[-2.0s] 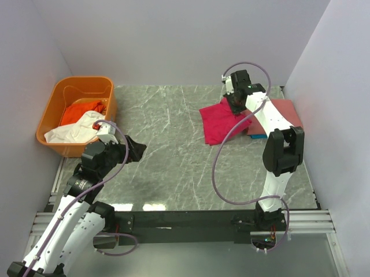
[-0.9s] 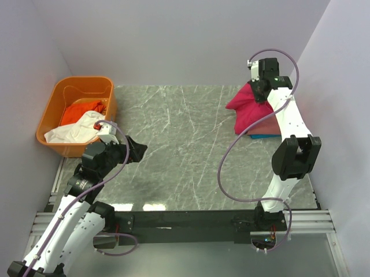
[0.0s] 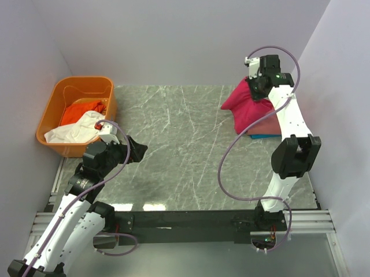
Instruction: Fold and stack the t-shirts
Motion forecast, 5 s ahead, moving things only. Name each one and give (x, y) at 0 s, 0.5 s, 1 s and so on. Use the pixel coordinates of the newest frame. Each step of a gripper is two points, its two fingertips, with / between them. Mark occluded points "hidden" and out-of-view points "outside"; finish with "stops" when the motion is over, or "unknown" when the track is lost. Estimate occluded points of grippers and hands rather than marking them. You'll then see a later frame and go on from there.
folded magenta t-shirt: (247, 106) (210, 107) (205, 126) (211, 137) (213, 136) (212, 136) (213, 136) (211, 139) (200, 149) (190, 148) (186, 144)
robot's left gripper: (131, 147)/(146, 146) (131, 147)/(146, 146) (130, 147)/(146, 146) (141, 150)/(154, 149) (144, 151)/(158, 150) (175, 158)/(188, 153) (195, 148)/(204, 141) (201, 149)/(201, 149) (187, 163)/(188, 163) (165, 152)/(166, 152) (166, 150)/(166, 150)
robot's right gripper: (252, 97)/(252, 97) (214, 98)/(215, 97) (211, 128)/(211, 128) (225, 133)/(226, 132) (224, 126)/(233, 117) (231, 136)/(240, 132) (232, 140)/(242, 142) (232, 141)/(242, 145) (229, 147)/(238, 150) (216, 144)/(225, 146) (207, 141)/(216, 146)

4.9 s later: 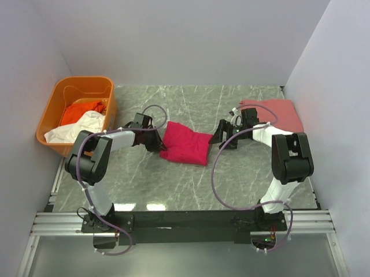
folded magenta t-shirt: (186, 144) (185, 144) (184, 144) (207, 136) (237, 125) (250, 115) (253, 110) (259, 107) (262, 107) (262, 105) (261, 100)
robot's left gripper: (166, 150)/(166, 150) (166, 150)/(166, 150) (166, 150)/(166, 150) (161, 149)/(165, 147) (146, 135)/(155, 132) (145, 137)/(155, 135) stops
robot's right gripper: (209, 143)/(218, 147) (198, 140)/(206, 147) (197, 144)/(199, 145) (210, 129)/(210, 129) (247, 115)/(248, 115) (258, 99)/(259, 99) (259, 94)/(261, 94) (266, 93)/(267, 92) (271, 92)/(273, 92) (270, 91)/(271, 91) (269, 85)/(270, 84)

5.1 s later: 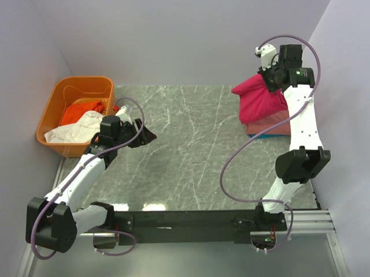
folded magenta t-shirt: (261, 99) (257, 106) (257, 111) (259, 109) (262, 110) (264, 110) stops
robot's left gripper: (147, 139)/(156, 136) (147, 139)/(156, 136) (147, 139)/(156, 137) (147, 140)/(156, 137) (148, 140)/(156, 138) (148, 141)/(157, 138) (147, 141)/(156, 138) (140, 136)/(150, 134) (131, 137)/(143, 135) (131, 139)/(143, 137) (129, 135)/(141, 133)
robot's right gripper: (267, 85)/(268, 84) (265, 94)/(266, 94) (264, 94)/(265, 94) (272, 92)/(273, 91) (281, 93)/(282, 92) (284, 95)/(286, 95) (286, 99)/(299, 93) (267, 92)/(274, 89) (280, 113)/(282, 113) (285, 115)/(286, 114) (271, 105)/(277, 103)

